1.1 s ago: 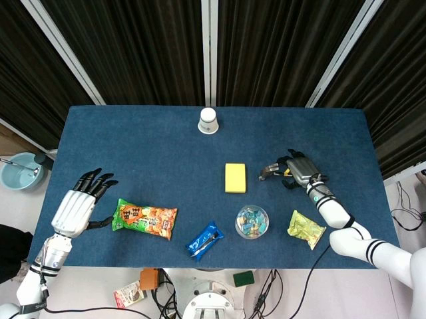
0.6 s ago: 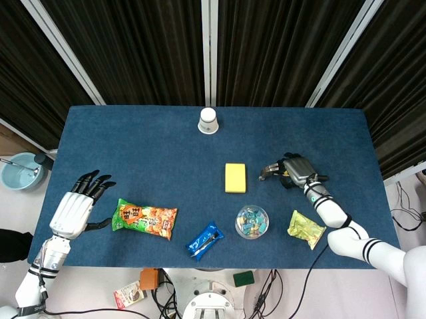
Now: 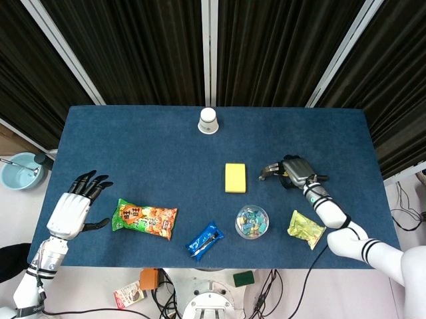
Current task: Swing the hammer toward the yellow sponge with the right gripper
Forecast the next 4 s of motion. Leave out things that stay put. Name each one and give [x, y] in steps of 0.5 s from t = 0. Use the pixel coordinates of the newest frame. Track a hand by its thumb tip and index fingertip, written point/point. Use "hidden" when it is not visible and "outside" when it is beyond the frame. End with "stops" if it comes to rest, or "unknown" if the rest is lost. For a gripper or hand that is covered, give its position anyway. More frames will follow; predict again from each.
claw hammer with black handle: [292, 174] [294, 170] [298, 168] [292, 169] [272, 169] [266, 169] [266, 171] [279, 161] [287, 155]
left robot hand: [109, 219]/[113, 183] [107, 220]/[111, 184] [104, 221]/[106, 185] [101, 223]/[102, 187] [97, 223]/[99, 187] [95, 224]/[96, 188] stops
right robot hand: [282, 176]/[280, 169] [282, 174]/[281, 170] [285, 173]/[283, 168] [277, 173]/[274, 167] [257, 173]/[254, 167] [252, 173]/[249, 167] [252, 174]/[249, 169] [264, 163]/[262, 158] [272, 161]/[270, 150]

